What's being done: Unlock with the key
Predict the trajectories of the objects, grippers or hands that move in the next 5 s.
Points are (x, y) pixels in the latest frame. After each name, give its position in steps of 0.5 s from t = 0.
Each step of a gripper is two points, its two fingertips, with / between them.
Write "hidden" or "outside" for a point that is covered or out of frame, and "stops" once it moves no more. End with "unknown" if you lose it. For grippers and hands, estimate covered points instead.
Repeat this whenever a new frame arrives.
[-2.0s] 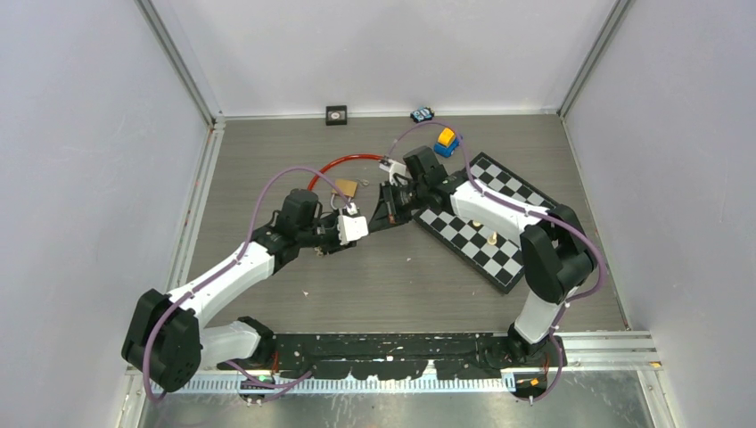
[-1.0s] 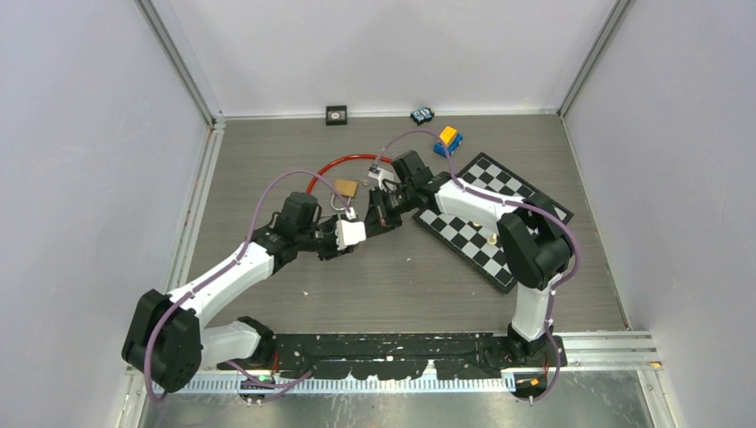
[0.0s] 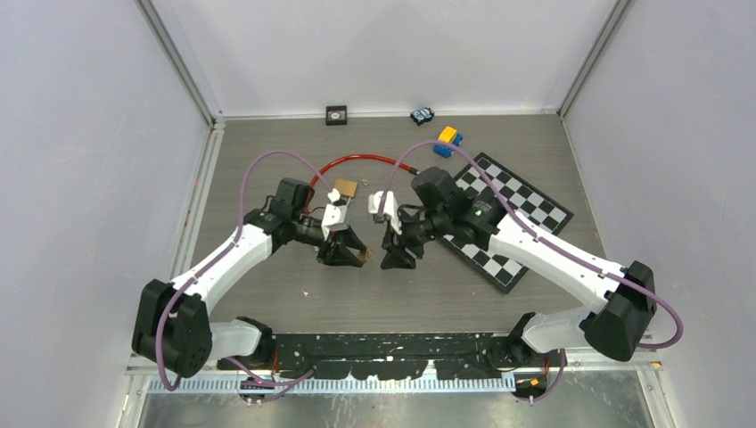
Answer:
small brass padlock: (363, 254) (363, 264) (361, 268) (360, 266) (360, 261) (360, 255) (358, 245) (358, 239) stops
robot's left gripper: (365, 250)/(363, 262) (365, 262)/(361, 273) (364, 264)/(361, 275) (364, 266)/(360, 276) (362, 266)/(359, 277) (360, 255)/(359, 266) (359, 243)/(359, 254) (358, 234)/(360, 246) (359, 233)/(361, 245) (357, 231)/(360, 243) (358, 227)/(361, 239)
robot's right gripper: (383, 264)/(383, 246) (382, 268)/(381, 250) (374, 274)/(372, 260) (371, 272)/(370, 265) (368, 266)/(368, 264) (366, 255)/(366, 253) (365, 248)/(369, 242) (366, 230)/(378, 222) (360, 236)/(370, 232) (356, 238)/(359, 237) (359, 233)/(361, 233)

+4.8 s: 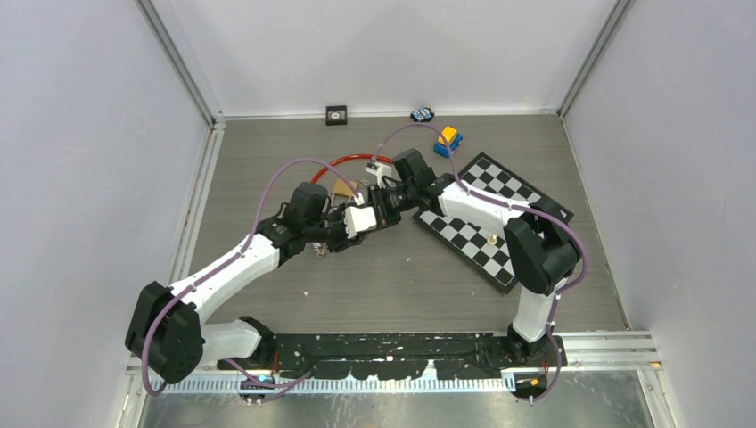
small brass padlock: (363, 235) hidden (377, 216) (375, 222) (377, 225) (379, 222) (378, 220) (381, 225) (380, 228) (380, 219) (393, 214)
robot's left gripper: (358, 227)/(361, 239) (357, 225)/(361, 250) (351, 213)/(357, 243) (363, 213)/(366, 228) (374, 219)/(374, 231) (371, 224)/(369, 247) (380, 234)/(379, 239) (371, 232)/(372, 247) (348, 222)/(355, 244) stops
robot's right gripper: (358, 234)/(359, 234) (368, 227)/(370, 226) (380, 214)/(382, 213) (380, 222)/(381, 221) (380, 224)/(381, 223) (384, 221)/(385, 220) (383, 217)/(384, 216) (388, 216)/(389, 215) (384, 232)/(386, 231) (382, 211)/(383, 211) (393, 210)/(397, 210)

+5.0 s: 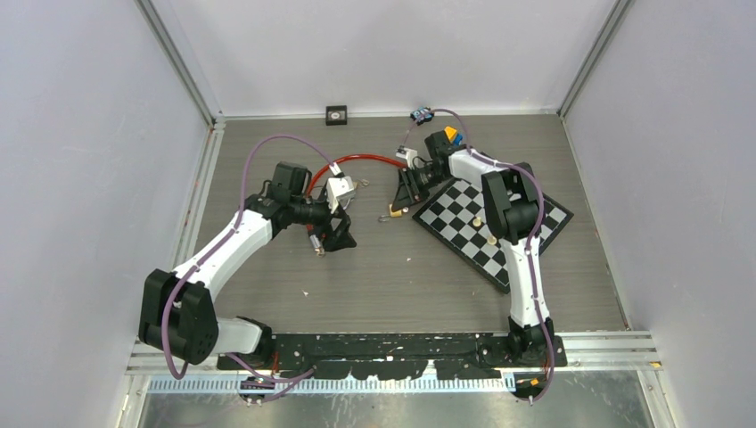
large brass padlock: (344, 193) (344, 193) (344, 193) (344, 194) (343, 195) (343, 196) (335, 212) (343, 263) (349, 268) stops
robot's left gripper: (347, 217)/(356, 243) (343, 215)/(356, 242) (323, 194)/(345, 217) (327, 178)/(353, 193) (330, 182)/(356, 195) (338, 185)/(360, 195) (335, 198)/(352, 209) (349, 254)/(357, 272) (352, 246)/(360, 271) (352, 198)/(369, 223) (357, 172)/(372, 184)
robot's right gripper: (392, 210)/(396, 210) (395, 203)/(404, 201) (405, 182)/(422, 175) (437, 176)/(463, 169) (440, 188)/(466, 181) (437, 188)/(462, 181) (436, 191)/(460, 185) (433, 199)/(455, 192) stops

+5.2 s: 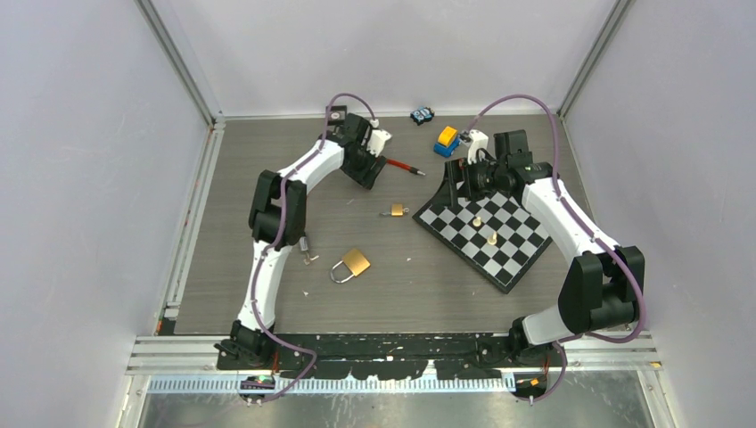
small silver key: hidden hidden hidden hidden hidden (367, 194) (370, 213) (376, 225) (378, 230) (380, 235) (383, 239)
robot's left gripper: (358, 176)/(372, 186) (357, 178)/(371, 187) (355, 183)/(367, 191) (360, 182)/(370, 188) (365, 183)/(368, 185) (366, 189)/(366, 189) (367, 214)/(367, 215) (373, 226)/(373, 227) (374, 234)/(374, 235) (375, 235)/(375, 235) (374, 228)/(374, 241)
robot's right gripper: (434, 201)/(455, 195) (434, 201)/(455, 195) (433, 202)/(455, 195) (433, 203)/(454, 196) (433, 204)/(454, 197) (433, 204)/(453, 197) (420, 203)/(436, 199) (390, 242)/(396, 225) (388, 243)/(391, 230) (387, 241)/(387, 241) (388, 242)/(388, 241)

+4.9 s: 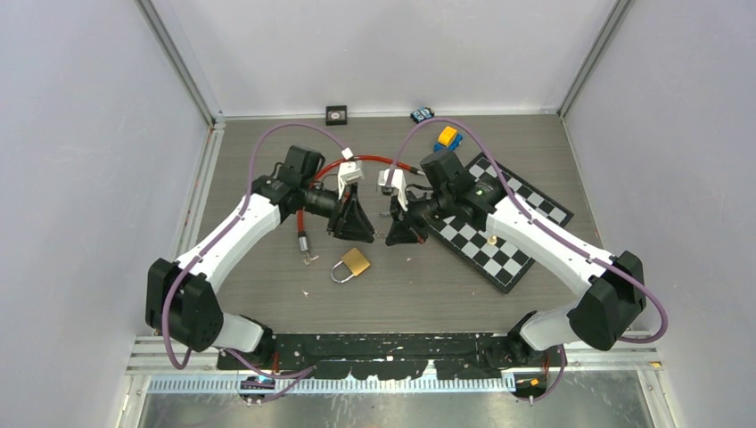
robot's left gripper: (375, 232)/(375, 239) (383, 218)/(382, 239) (390, 224)/(390, 233) (388, 230)/(388, 234) (387, 235)/(387, 235) (374, 224)/(374, 225) (326, 225)/(327, 226) (313, 262)/(313, 263) (310, 273)/(310, 274) stops
robot's right gripper: (387, 241)/(387, 241) (387, 243)/(387, 243) (388, 243)/(388, 243) (389, 242)/(389, 242) (390, 243)/(390, 243) (389, 244)/(395, 225) (377, 243)/(386, 224) (346, 262)/(354, 241) (343, 269)/(347, 245) (343, 256)/(350, 234) (375, 246)/(387, 227)

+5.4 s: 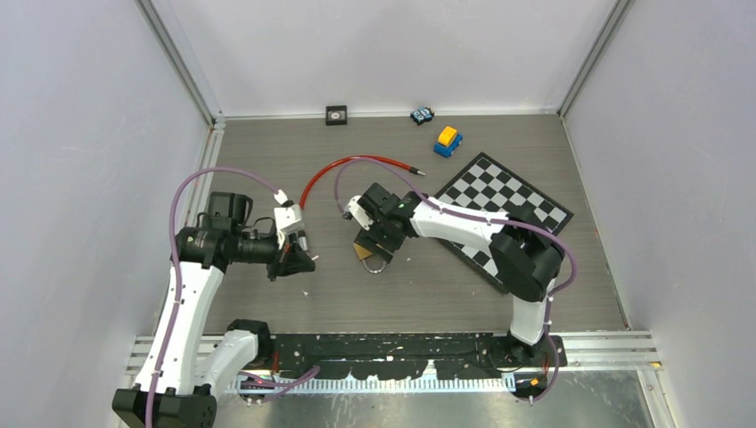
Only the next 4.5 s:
robot's right gripper: (384, 256)/(396, 236) (374, 257)/(388, 235) (352, 243)/(366, 222) (362, 240)/(374, 221) (370, 243)/(383, 224) (375, 240)/(387, 216) (391, 263)/(391, 237) (389, 272)/(383, 247) (386, 268)/(379, 243) (384, 272)/(377, 250)

